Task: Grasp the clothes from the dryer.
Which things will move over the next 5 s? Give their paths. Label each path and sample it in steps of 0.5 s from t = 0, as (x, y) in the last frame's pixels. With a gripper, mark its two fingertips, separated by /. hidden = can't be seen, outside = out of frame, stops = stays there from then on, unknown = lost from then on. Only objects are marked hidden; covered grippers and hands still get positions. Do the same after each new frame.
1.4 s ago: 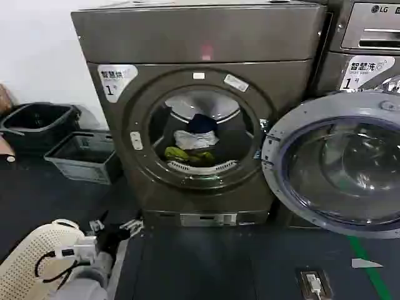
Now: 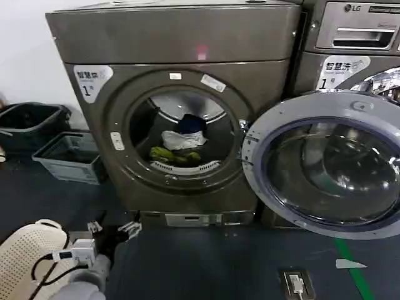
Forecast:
yellow-green cloth: (175, 156) (167, 156) (158, 156) (157, 158) (156, 162) (153, 170) (150, 180) (147, 189) (145, 199) (143, 208) (141, 216)
robot's left gripper: (110, 206)/(136, 206) (110, 206)/(136, 205) (109, 204)/(135, 204) (110, 205)/(136, 204) (111, 207)/(137, 206) (112, 209)/(137, 208) (111, 210)/(136, 210) (112, 210)/(138, 210) (112, 208)/(138, 208) (111, 208)/(137, 208) (116, 201)/(141, 205)

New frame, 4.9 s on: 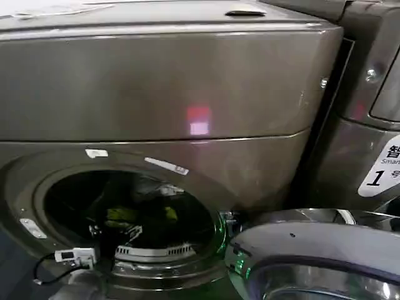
yellow-green cloth: (141, 216) (143, 214) (143, 214) (143, 214) (143, 214) (144, 214) (153, 210) (165, 205) (164, 196) stops
robot's left gripper: (113, 204)/(138, 206) (117, 200)/(137, 213) (137, 190)/(140, 212) (149, 192)/(145, 213) (156, 197)/(151, 218) (152, 216)/(152, 217) (155, 219)/(155, 219) (167, 214)/(167, 214) (169, 178)/(169, 178) (157, 152)/(157, 152) (143, 155)/(143, 155)

